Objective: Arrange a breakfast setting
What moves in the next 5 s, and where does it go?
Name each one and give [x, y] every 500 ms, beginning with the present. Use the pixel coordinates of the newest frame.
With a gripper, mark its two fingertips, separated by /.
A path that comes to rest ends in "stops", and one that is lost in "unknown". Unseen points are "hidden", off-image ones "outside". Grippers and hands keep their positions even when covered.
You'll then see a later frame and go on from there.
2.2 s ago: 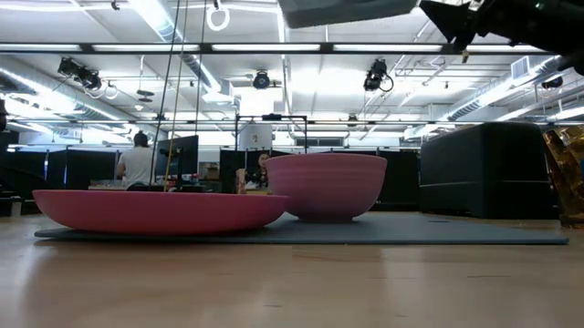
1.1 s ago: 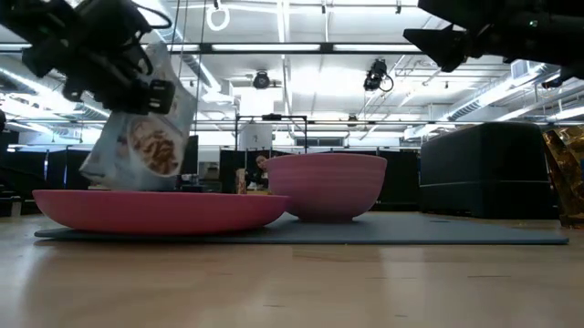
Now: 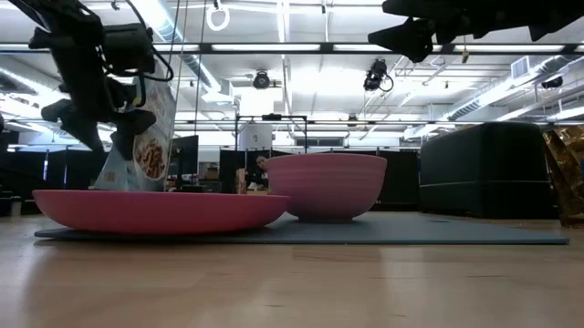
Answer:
cinnamon squares cereal bag: [139, 138] [141, 137] [176, 170] [208, 195] stops
brown bagel: hidden hidden hidden hidden hidden hidden hidden hidden hidden [404, 92] [311, 83]
robot's left gripper: [104, 154]/[131, 158] [94, 163]/[122, 165] [114, 150]/[141, 148] [185, 139]/[206, 138] [214, 157]/[234, 160] [219, 144]/[238, 145] [221, 142]/[239, 143] [220, 142]/[238, 143] [214, 115]/[231, 110] [203, 107]/[217, 99] [181, 103]/[188, 94]
robot's right gripper: [380, 9]/[367, 39] [380, 9]/[367, 38] [382, 19]/[368, 46] [382, 39]/[370, 62] [394, 77]/[399, 84] [446, 108]/[464, 107] [463, 134]/[480, 133] [461, 134]/[474, 135] [451, 118]/[457, 118] [410, 59]/[414, 60] [324, 54]/[326, 53]

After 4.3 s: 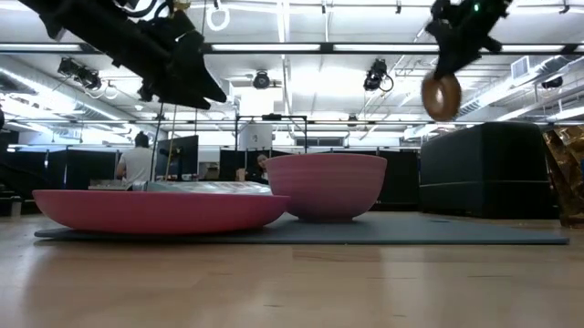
brown bagel: [441, 96] [348, 87] [256, 78] [163, 69] [165, 120] [166, 171] [172, 197] stops
robot's left gripper: [211, 106]/[226, 98] [189, 104]/[200, 94] [180, 90]/[180, 80] [179, 85]/[178, 71] [164, 41]/[140, 6] [157, 30]/outside [156, 28]/outside outside outside outside outside
robot's right gripper: [434, 79]/[439, 79] [361, 53]/[363, 53] [274, 42]/[273, 38] [181, 66]/[180, 56] [185, 157]/[181, 142] [193, 180]/[186, 163] [192, 134]/[186, 94] [253, 15]/[256, 3] [257, 5]/outside outside outside

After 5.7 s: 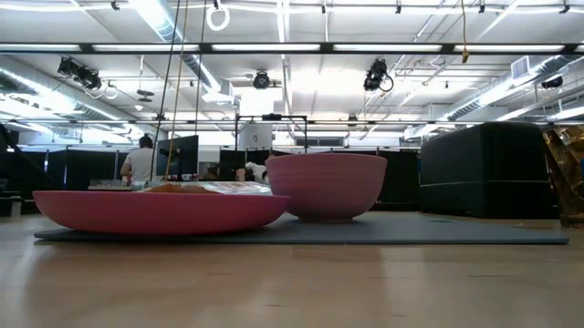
orange cup: hidden hidden hidden hidden [1, 26] [39, 46] [47, 43] [50, 33] [207, 9] [349, 69] [382, 127]
robot's right gripper: outside outside outside outside/[63, 29] outside/[21, 57] outside/[5, 64] outside/[9, 59] outside/[1, 32] outside [320, 90]/[345, 95] [358, 151]/[378, 155]

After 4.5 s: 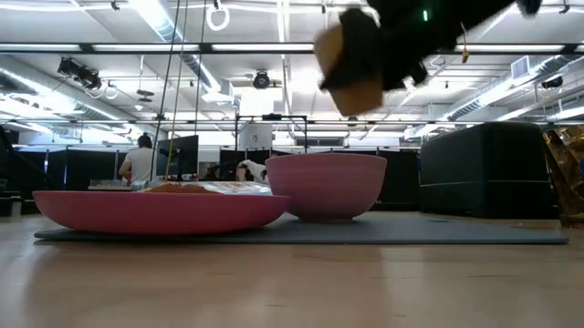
orange cup: [349, 69] [382, 127] [386, 146] [382, 155] [388, 158] [383, 157] [373, 159] [367, 171] [370, 166] [371, 180] [370, 181]
pink bowl: [326, 187] [326, 187] [320, 187] [313, 187] stops
gold foil bag: [568, 175] [568, 175] [568, 175] [568, 175] [568, 175] [568, 175] [568, 175] [568, 175] [578, 166] [580, 159] [580, 159]
robot's right gripper: [320, 90]/[345, 95] [358, 151]/[378, 155] [365, 179]/[381, 179] [356, 171]/[372, 174] [364, 177]/[380, 181] [350, 160]/[366, 165] [347, 174]/[363, 177] [341, 186]/[354, 187] [345, 177]/[354, 180] [344, 193]/[352, 195] [346, 196]/[355, 197]

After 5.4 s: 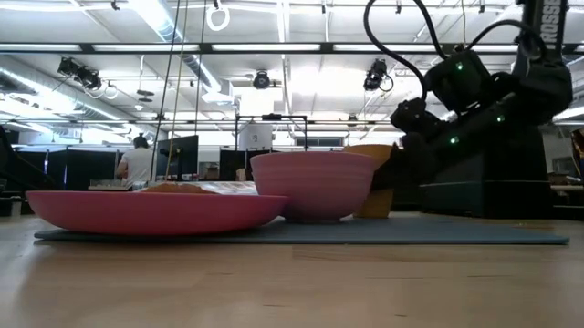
cinnamon squares cereal bag: [208, 195] [208, 195] [208, 195] [208, 195] [207, 196] [203, 196] [200, 195] [192, 164] [180, 112] [161, 127] [149, 134]
robot's left gripper: outside outside [158, 119]/[162, 121] [203, 162]/[213, 173] [215, 186]/[223, 208] [199, 195]/[209, 213] [200, 198]/[203, 206] [207, 160]/[208, 160] [170, 81]/[170, 81] [137, 109]/[137, 109] [116, 134]/[124, 134]
robot's right gripper: [358, 190]/[365, 191] [387, 183]/[389, 188] [393, 152]/[392, 155] [401, 122]/[399, 129] [406, 100]/[401, 111] [411, 99]/[403, 111] [412, 101]/[403, 111] [413, 101]/[403, 111] [412, 100]/[402, 109] [412, 93]/[402, 107] [406, 77]/[396, 96]

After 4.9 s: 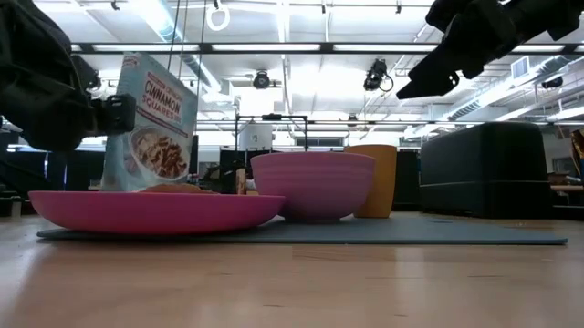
cinnamon squares cereal bag: [150, 133] [146, 136] [156, 138] [174, 144] [191, 150] [209, 157] [191, 146] [172, 136] [158, 135] stops
robot's left gripper: [119, 130]/[125, 130] [91, 150]/[116, 152] [79, 153]/[110, 158] [120, 118]/[140, 132] [143, 130]/[156, 149] [171, 154]/[174, 159] [158, 136]/[160, 137] [133, 129]/[134, 129] [129, 135]/[130, 135] [128, 141]/[129, 141] [128, 137]/[141, 138]

